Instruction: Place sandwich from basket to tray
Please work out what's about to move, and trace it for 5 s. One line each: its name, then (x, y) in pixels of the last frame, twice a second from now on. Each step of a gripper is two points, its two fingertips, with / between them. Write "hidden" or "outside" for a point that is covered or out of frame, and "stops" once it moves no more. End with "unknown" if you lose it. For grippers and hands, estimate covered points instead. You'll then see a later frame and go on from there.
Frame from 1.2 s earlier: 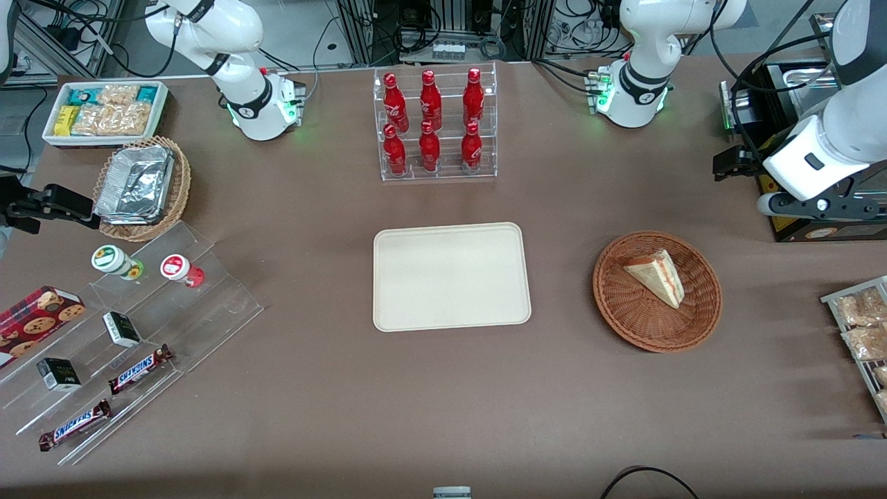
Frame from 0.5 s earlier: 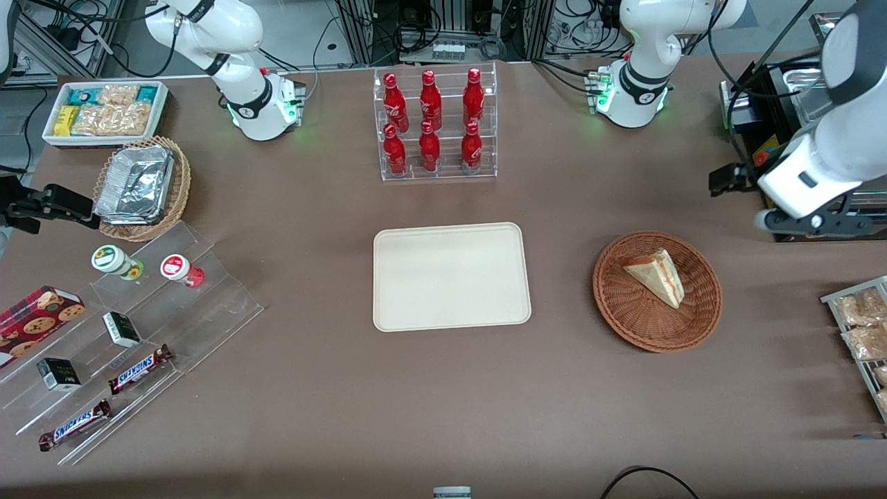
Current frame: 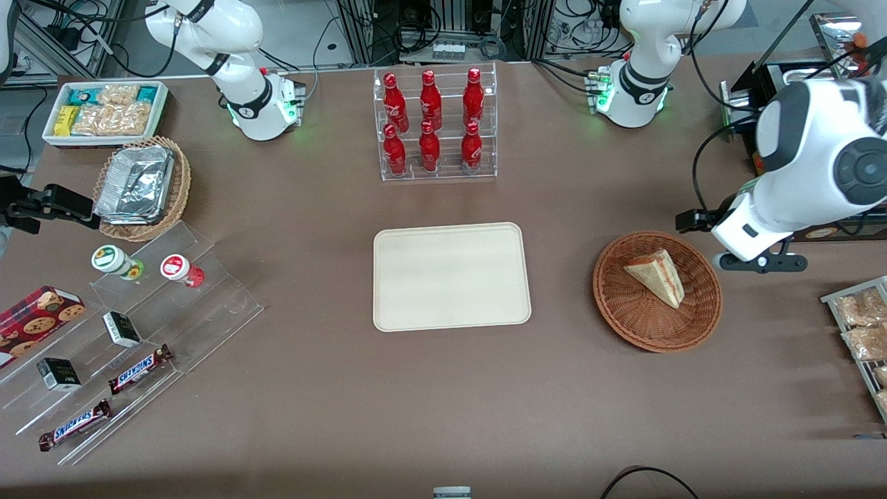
triangular wrapped sandwich: (657, 276) (657, 276) (657, 276) (657, 276) (657, 276) (657, 276) (656, 277) (655, 274) (624, 273) (570, 276) (507, 274)
gripper: (683, 228)/(731, 229) (662, 248)/(705, 244) (655, 264)/(691, 248) (646, 277)/(675, 253) (644, 272)/(672, 248) (642, 276)/(669, 252) (645, 274)/(661, 259) (651, 263)/(657, 257) (633, 258)/(639, 254) (560, 249)/(567, 247) (499, 253)/(506, 252)

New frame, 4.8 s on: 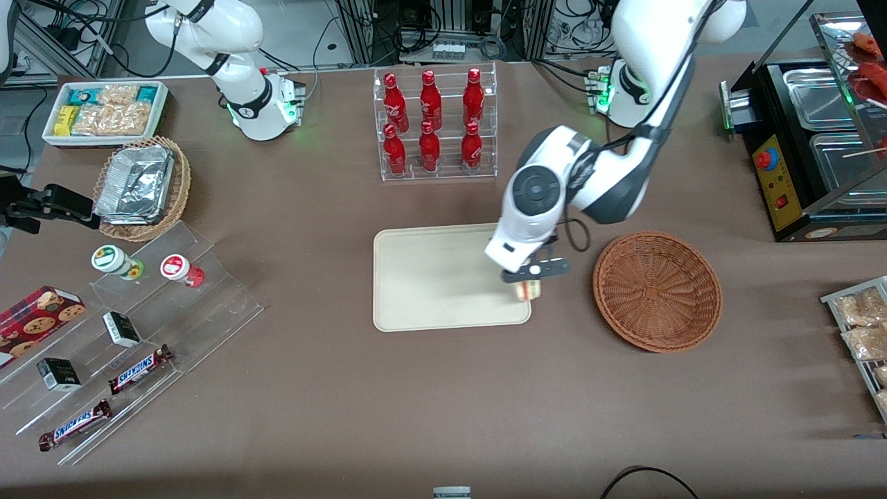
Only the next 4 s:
triangular wrapped sandwich: (525, 274) (475, 273) (454, 274) stops
gripper: (519, 251)/(526, 249) (472, 252)/(479, 251) (451, 258)/(458, 258) (451, 259)/(458, 258) (452, 260)/(459, 259) (442, 262)/(465, 259) (435, 251)/(474, 247) (462, 252)/(505, 253) (538, 259)/(585, 262)

